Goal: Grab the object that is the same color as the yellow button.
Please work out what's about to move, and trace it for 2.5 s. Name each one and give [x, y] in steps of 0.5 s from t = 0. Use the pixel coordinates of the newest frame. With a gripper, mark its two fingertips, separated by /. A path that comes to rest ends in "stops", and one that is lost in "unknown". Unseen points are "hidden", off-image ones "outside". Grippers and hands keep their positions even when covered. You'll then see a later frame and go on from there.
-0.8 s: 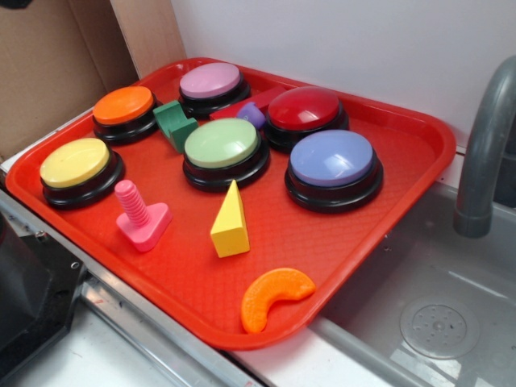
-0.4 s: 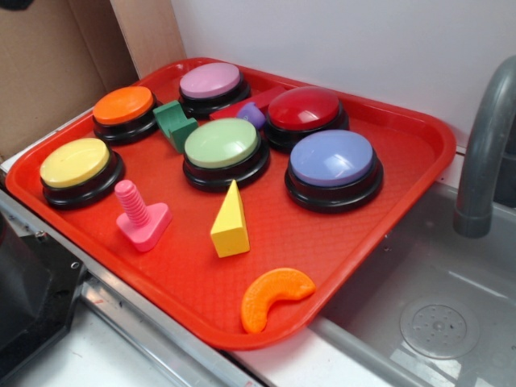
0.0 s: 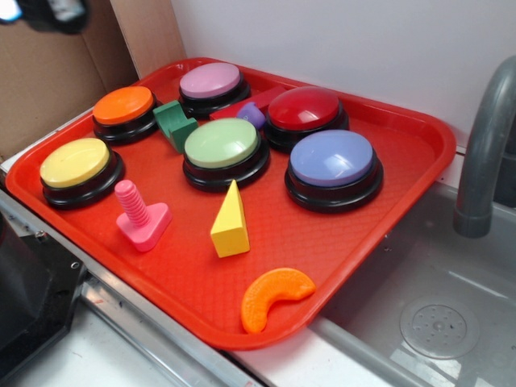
yellow triangular block: [231, 224] [231, 224] [231, 224] [228, 225] [221, 227] [195, 191]
robot's right gripper: [28, 25]/[79, 29] [140, 105]/[217, 98] [184, 188]/[261, 175] [197, 226]/[265, 212] [215, 240]/[257, 232] [188, 174]/[230, 171]

